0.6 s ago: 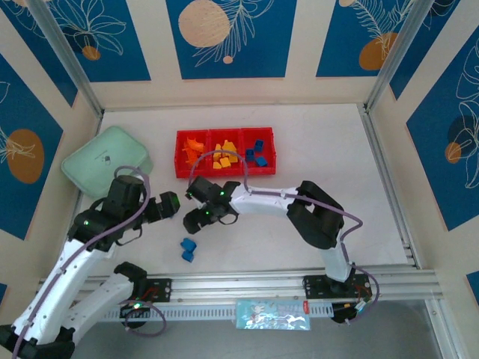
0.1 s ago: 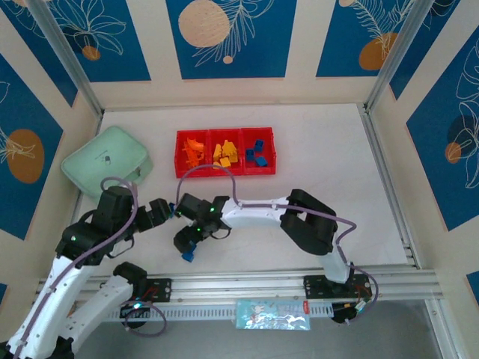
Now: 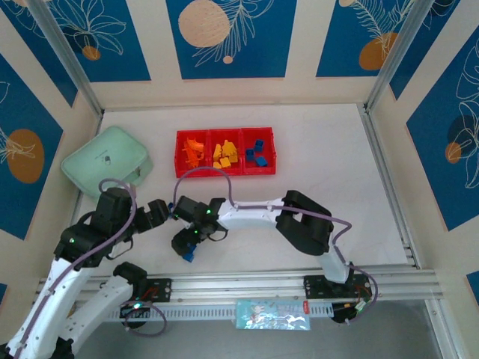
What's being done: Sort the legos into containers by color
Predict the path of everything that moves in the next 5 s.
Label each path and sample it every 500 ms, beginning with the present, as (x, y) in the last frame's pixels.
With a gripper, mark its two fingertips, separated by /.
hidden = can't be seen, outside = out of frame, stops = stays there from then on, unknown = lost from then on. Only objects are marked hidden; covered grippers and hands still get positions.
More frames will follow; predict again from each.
blue lego brick: (188, 245) hidden hidden hidden (258, 150) stops
robot's left gripper: (136, 219)/(163, 208) (136, 220)/(162, 208) (137, 219)/(164, 208) (155, 209)/(180, 200) (170, 199)/(194, 191) (171, 193)/(195, 185) (156, 202)/(181, 194) (140, 220)/(166, 209) (136, 226)/(162, 214) (136, 226)/(162, 214) (143, 219)/(168, 207)
robot's right gripper: (182, 247)/(200, 231) (191, 238)/(204, 228) (198, 233)/(205, 228) (225, 190)/(232, 187) (252, 144)/(260, 143) (249, 143)/(264, 141) (219, 194)/(237, 186) (191, 248)/(206, 231) (188, 261)/(198, 246) (190, 254)/(194, 248) (202, 220)/(206, 216)

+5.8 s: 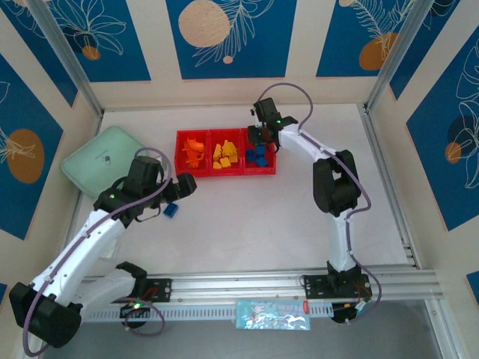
large blue lego brick: (171, 210) (171, 210) (171, 210) hidden hidden hidden hidden (254, 144) stops
robot's left gripper: (167, 193)/(191, 183) (166, 187)/(190, 178) (147, 203)/(172, 193) (135, 216)/(161, 204) (133, 217)/(159, 204) (134, 217)/(159, 204) (141, 210)/(167, 199) (165, 192)/(189, 183) (166, 184)/(191, 175) (124, 185)/(151, 177) (136, 178)/(162, 177)
robot's right gripper: (253, 137)/(260, 136) (241, 144)/(254, 140) (192, 198)/(206, 187) (169, 214)/(183, 199) (168, 214)/(180, 198) (172, 212)/(179, 203) (197, 181)/(207, 174) (248, 141)/(259, 139) (248, 136)/(267, 134) (307, 149)/(334, 152) (305, 176)/(329, 177)

